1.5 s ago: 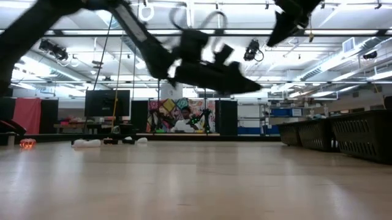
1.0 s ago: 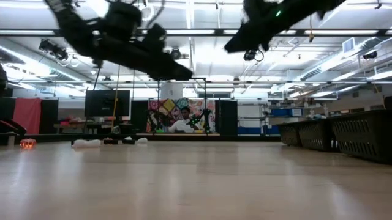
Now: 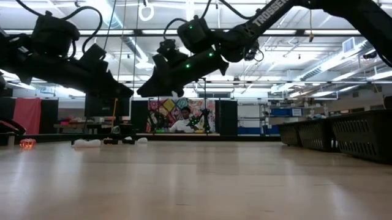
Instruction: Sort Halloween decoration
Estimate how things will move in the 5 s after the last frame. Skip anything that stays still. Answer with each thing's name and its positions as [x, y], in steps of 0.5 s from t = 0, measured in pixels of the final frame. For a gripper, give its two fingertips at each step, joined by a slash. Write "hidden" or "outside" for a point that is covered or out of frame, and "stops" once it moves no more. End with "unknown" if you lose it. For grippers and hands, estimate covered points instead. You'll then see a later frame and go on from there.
black bat decoration: [129, 142] [129, 142] [129, 142] [130, 142] [133, 142] [151, 135] [217, 116] [311, 93] hidden hidden hidden
robot's left gripper: [132, 95]/[134, 93] [122, 116]/[123, 115] [120, 121]/[124, 122] [127, 137]/[130, 138] [131, 148]/[132, 148] [138, 143]/[138, 142] [217, 120]/[217, 119] [310, 84]/[310, 83] [380, 86]/[381, 84] [382, 87]/[387, 81] [319, 76]/[322, 75]
robot's right gripper: [138, 91]/[141, 93] [159, 103]/[161, 104] [155, 102]/[157, 103] [152, 98]/[153, 99] [152, 99]/[153, 100] [179, 86]/[180, 86] [226, 64]/[227, 65] [252, 44]/[254, 45] [255, 54]/[258, 56] [256, 51]/[258, 52] [256, 47]/[258, 48]

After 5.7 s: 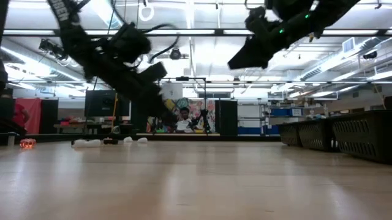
black bat decoration: [111, 142] [111, 142] [111, 142] [111, 142] [111, 142] [112, 142] [116, 142] [121, 142] [125, 142] [121, 142] [120, 143]
orange pumpkin decoration: [108, 141] [108, 141] [108, 141] [108, 141] [108, 141] [108, 141] hidden hidden [118, 142] [119, 142] hidden
white ghost decoration: [128, 140] [128, 140] [126, 140] [121, 141] [119, 141] [117, 141] [113, 142] stops
white ghost decoration: [142, 141] [142, 141] [140, 141] [134, 141] [128, 140] stops
robot's left gripper: [178, 120]/[179, 122] [152, 127]/[155, 128] [145, 137]/[147, 136] [146, 144]/[147, 144] [151, 124]/[153, 126] [112, 119]/[117, 123] [98, 138]/[105, 140] [111, 143]/[115, 144] [125, 129]/[128, 131] [107, 135]/[114, 136] [127, 146]/[133, 145]
robot's right gripper: [228, 64]/[230, 67] [201, 88]/[203, 90] [201, 91]/[202, 92] [200, 89]/[201, 91] [198, 86]/[199, 88] [186, 67]/[188, 69] stops

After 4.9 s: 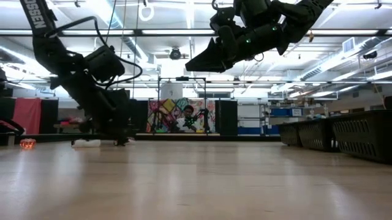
white ghost decoration: [108, 143] [121, 144] [126, 144] stops
robot's left gripper: [123, 147]/[130, 146] [136, 146]/[142, 141] [144, 119]/[148, 116] [134, 95]/[137, 93] [135, 91]/[137, 88] [127, 86]/[130, 83] [126, 88]/[129, 86] [126, 89]/[129, 87] [125, 91]/[128, 90] stops
robot's right gripper: [186, 66]/[186, 68] [186, 66]/[186, 68] [168, 99]/[169, 101] [141, 125]/[141, 125] [142, 134]/[143, 133] [135, 131]/[137, 130] [135, 149]/[135, 148] [137, 150]/[137, 150] [143, 144]/[143, 144] [182, 125]/[180, 125] [245, 120]/[244, 119]

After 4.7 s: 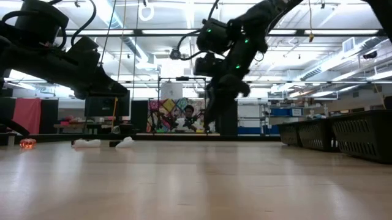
robot's left gripper: [125, 94]/[128, 91] [125, 93]/[128, 91] [125, 93]/[128, 91] [125, 93]/[128, 91] [125, 93]/[128, 91] [124, 95]/[127, 93] [123, 99]/[126, 97] [122, 102]/[125, 99] [123, 97]/[124, 97] [116, 86]/[117, 88] [113, 85]/[115, 87]
robot's right gripper: [205, 122]/[203, 122] [266, 115]/[264, 114] [305, 117]/[303, 116] [308, 133]/[305, 132] [313, 129]/[311, 129] [250, 107]/[251, 106] [171, 115]/[172, 117] [122, 118]/[126, 118] [101, 102]/[106, 104] [90, 102]/[101, 104] [104, 137]/[113, 135]

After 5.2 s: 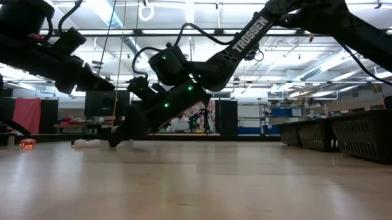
black bat decoration: [116, 144] [113, 144] [111, 144] [110, 144] [110, 144] [110, 144] [110, 144] [117, 143] [166, 122] [240, 87] [318, 56]
white ghost decoration: [124, 144] [126, 144] [127, 144] [129, 144] [129, 144] [129, 144] [129, 144] [132, 144] stops
robot's right gripper: [109, 139]/[118, 137] [114, 143]/[119, 142] [117, 140]/[121, 139] [119, 127]/[123, 127] [109, 132]/[117, 133] [105, 138]/[113, 138] [102, 150]/[109, 149] [109, 148]/[111, 147] [132, 119]/[134, 119] [245, 88]/[244, 91] [337, 53]/[334, 60]

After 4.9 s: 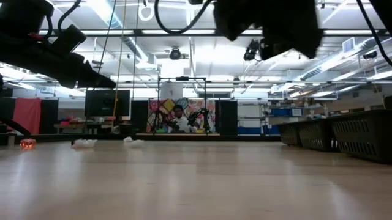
black bat decoration: [310, 51] [350, 76] [390, 101] hidden hidden hidden hidden hidden hidden hidden hidden
white ghost decoration: [134, 144] [134, 144] [134, 144] [134, 144] [134, 144] hidden hidden hidden hidden hidden [217, 125]
robot's right gripper: [317, 48]/[315, 55] outside outside [225, 82]/[225, 87] [141, 105]/[144, 106] [120, 131]/[126, 129] [122, 151]/[124, 150] [126, 147]/[127, 147] [144, 141]/[145, 141] [187, 130]/[187, 131] [233, 119]/[233, 120]

